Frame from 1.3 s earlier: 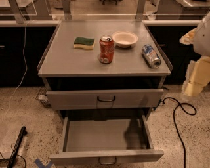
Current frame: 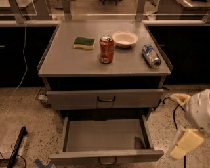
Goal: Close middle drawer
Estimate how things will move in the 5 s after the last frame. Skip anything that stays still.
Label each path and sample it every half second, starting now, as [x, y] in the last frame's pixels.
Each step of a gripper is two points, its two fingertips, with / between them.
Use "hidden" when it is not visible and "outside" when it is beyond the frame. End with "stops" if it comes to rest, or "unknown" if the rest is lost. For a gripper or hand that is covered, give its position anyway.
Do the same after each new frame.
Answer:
robot gripper: [171, 96]/[171, 157] [160, 120]/[160, 164] [156, 133]/[154, 154] [155, 138]/[154, 147] [150, 144]/[150, 149] [145, 150]/[146, 154] [144, 152]/[145, 156] [142, 156]/[142, 159] [138, 163]/[139, 166] [132, 163]/[133, 166] [129, 161]/[130, 165]

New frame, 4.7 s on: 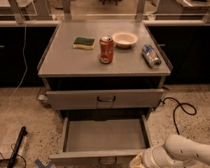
gray drawer with metal handle: [106, 139] [106, 139] [106, 139] [106, 137] [105, 131] [105, 128] [105, 124] [104, 122] [104, 122] [104, 120] [104, 115]
robot gripper: [130, 163]/[131, 166] [129, 162]/[130, 165] [129, 162]/[130, 165] [128, 157]/[128, 167] [130, 147]/[126, 167] [122, 141]/[122, 148] [119, 135]/[120, 137] [120, 132]/[121, 134] [120, 131]/[121, 133] [119, 128]/[119, 136] [120, 118]/[117, 144]

